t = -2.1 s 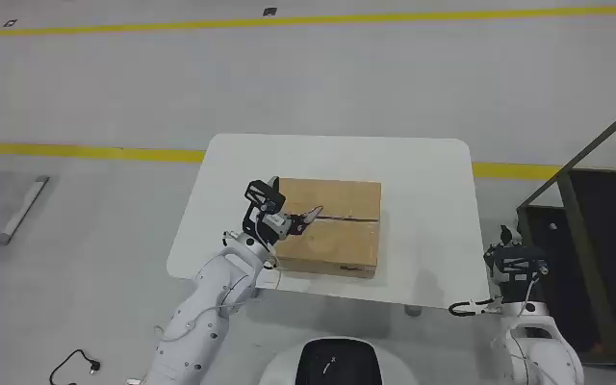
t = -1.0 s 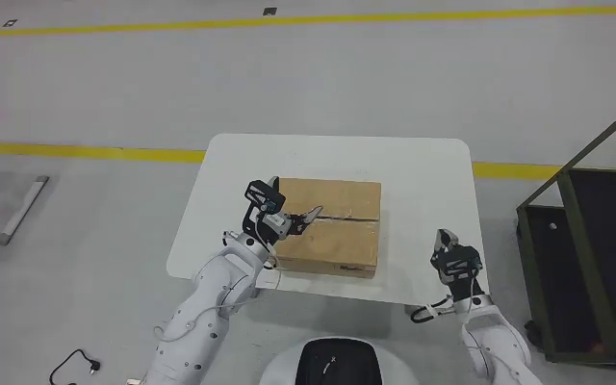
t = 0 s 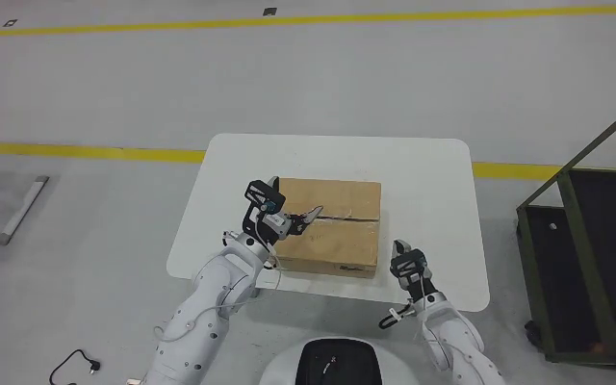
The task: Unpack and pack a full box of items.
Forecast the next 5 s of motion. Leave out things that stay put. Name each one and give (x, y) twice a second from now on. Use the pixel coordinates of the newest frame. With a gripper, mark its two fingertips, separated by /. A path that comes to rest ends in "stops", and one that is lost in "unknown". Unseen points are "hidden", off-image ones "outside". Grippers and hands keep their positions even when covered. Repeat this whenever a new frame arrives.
robot's left gripper: (275, 178)/(324, 211) (275, 178)/(324, 211) (276, 178)/(326, 212) (309, 189)/(341, 234) (310, 190)/(343, 234) (318, 192)/(351, 233) (309, 191)/(339, 227) (320, 205)/(321, 206) (325, 203)/(338, 220) (315, 190)/(343, 226) (324, 201)/(337, 219)
robot's right gripper: (392, 241)/(392, 241) (375, 237)/(376, 236) (378, 236)/(378, 236) (414, 241)/(415, 240) (415, 245)/(416, 245) (419, 249)/(420, 249) (418, 250)/(419, 250) (415, 251)/(415, 251) (415, 250)/(415, 250) (421, 252)/(421, 252) (421, 252)/(421, 251)

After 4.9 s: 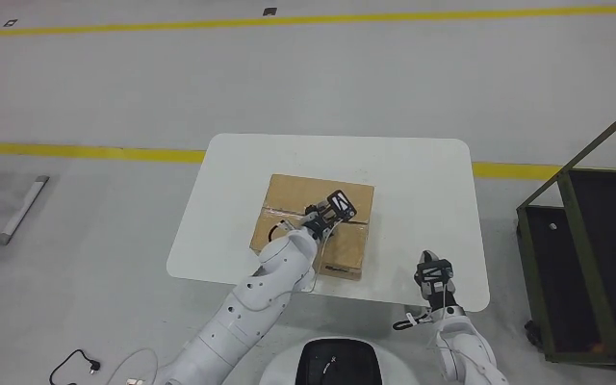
brown cardboard box: (314, 226) (314, 226) (313, 225) (316, 221) (322, 217) (323, 216) (322, 209) (315, 210) (308, 209) stops
clear packing tape: (315, 217) (315, 217) (313, 215) (306, 207) (295, 194) (272, 187) (262, 173) (252, 175) (245, 176) (255, 183) (256, 186)
robot's left gripper: (323, 200)/(336, 217) (323, 202)/(336, 221) (326, 208)/(330, 213) (324, 201)/(324, 201) (302, 176)/(302, 176) (266, 148)/(267, 149) (243, 135)/(243, 135) (229, 137)/(229, 137) (217, 137)/(230, 142) (177, 140)/(230, 155) (171, 148)/(225, 162)
robot's right gripper: (421, 252)/(422, 252) (421, 253)/(421, 253) (423, 252)/(423, 252) (421, 251)/(422, 251) (419, 247)/(419, 247) (416, 244)/(416, 244) (415, 241)/(416, 241) stops

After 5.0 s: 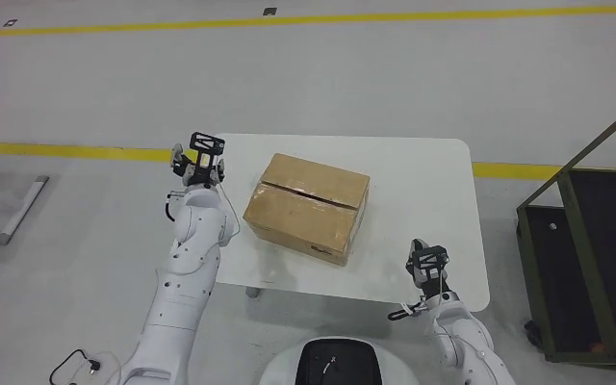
robot's left gripper: (171, 148)/(225, 162) (191, 165)/(239, 184) (209, 183)/(229, 193) (219, 187)/(219, 188) (217, 192)/(218, 192) (236, 201)/(236, 201) (248, 209)/(248, 210) (245, 210)/(246, 210) (254, 212)/(254, 213) (259, 218)/(259, 219) (262, 222)/(262, 222)
robot's right gripper: (410, 241)/(411, 241) (407, 240)/(407, 239) (407, 240)/(408, 240) (406, 239)/(406, 239) (410, 241)/(410, 240) (412, 240)/(413, 240) (409, 238)/(410, 238) (393, 222)/(394, 222) (372, 223)/(373, 223) (368, 228)/(369, 228) (361, 235)/(361, 235)

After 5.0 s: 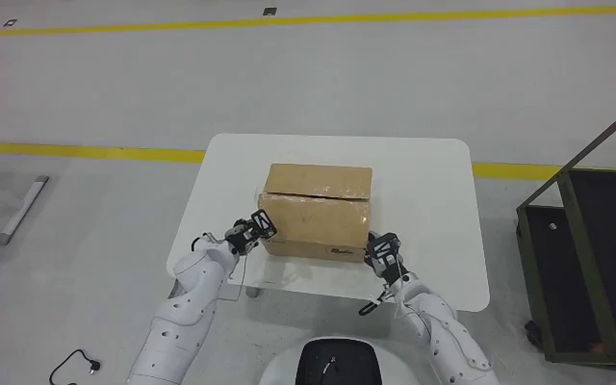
brown cardboard box: (316, 213) (319, 218) (323, 224) (324, 226) stops
clear packing tape: (259, 196) (263, 202) (266, 207) stops
robot's left gripper: (262, 222)/(262, 222) (265, 231)/(265, 231) (259, 227)/(259, 227) (251, 211)/(251, 211) (245, 199)/(268, 229) (248, 205)/(276, 248) (241, 197)/(270, 236) stops
robot's right gripper: (361, 235)/(361, 235) (371, 251)/(371, 251) (385, 250)/(385, 250) (395, 245)/(396, 244) (401, 247)/(401, 247) (398, 241)/(399, 241) (377, 252)/(410, 229) (378, 250)/(410, 222) (359, 240)/(386, 216) (354, 239)/(376, 219) (359, 236)/(360, 234)

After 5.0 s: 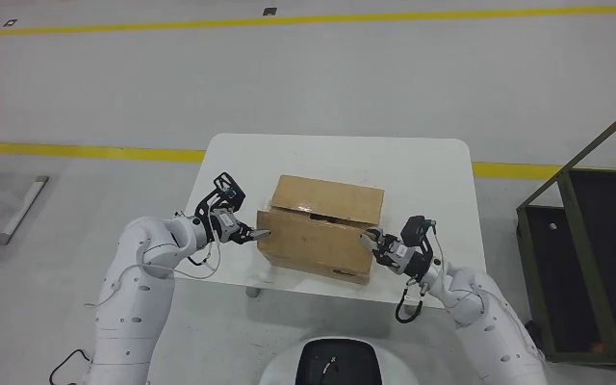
robot's left gripper: (241, 197)/(270, 236) (241, 194)/(272, 233) (250, 187)/(281, 224) (281, 204)/(282, 205) (286, 215)/(287, 216) (284, 221)/(285, 222) (285, 231)/(285, 231) (282, 248)/(282, 249) (286, 268)/(286, 269) (284, 275)/(284, 275) (297, 261)/(297, 262)
robot's right gripper: (359, 236)/(360, 234) (362, 233)/(362, 233) (360, 239)/(360, 238) (358, 243)/(358, 242) (356, 244)/(358, 241) (349, 268)/(374, 227) (377, 264)/(406, 218) (373, 237)/(384, 225) (367, 231)/(371, 227) stops

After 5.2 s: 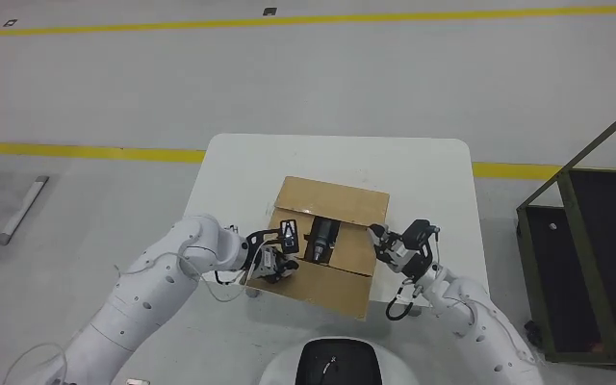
robot's left gripper: (296, 271)/(296, 272) (296, 267)/(296, 268) (298, 269)/(298, 270) (300, 233)/(301, 235) (302, 208)/(302, 208) (288, 189)/(310, 230) (286, 186)/(310, 233) (286, 186)/(310, 233) (286, 186)/(310, 233) (285, 184)/(309, 231) (286, 177)/(305, 224)
robot's right gripper: (363, 230)/(366, 227) (365, 228)/(365, 228) (366, 228)/(366, 228) (379, 222)/(379, 222) (400, 224)/(400, 224) (406, 230)/(407, 230) (402, 218)/(402, 218) (379, 208)/(379, 208) (379, 212)/(379, 212) (380, 212)/(381, 212) (396, 217)/(396, 217)

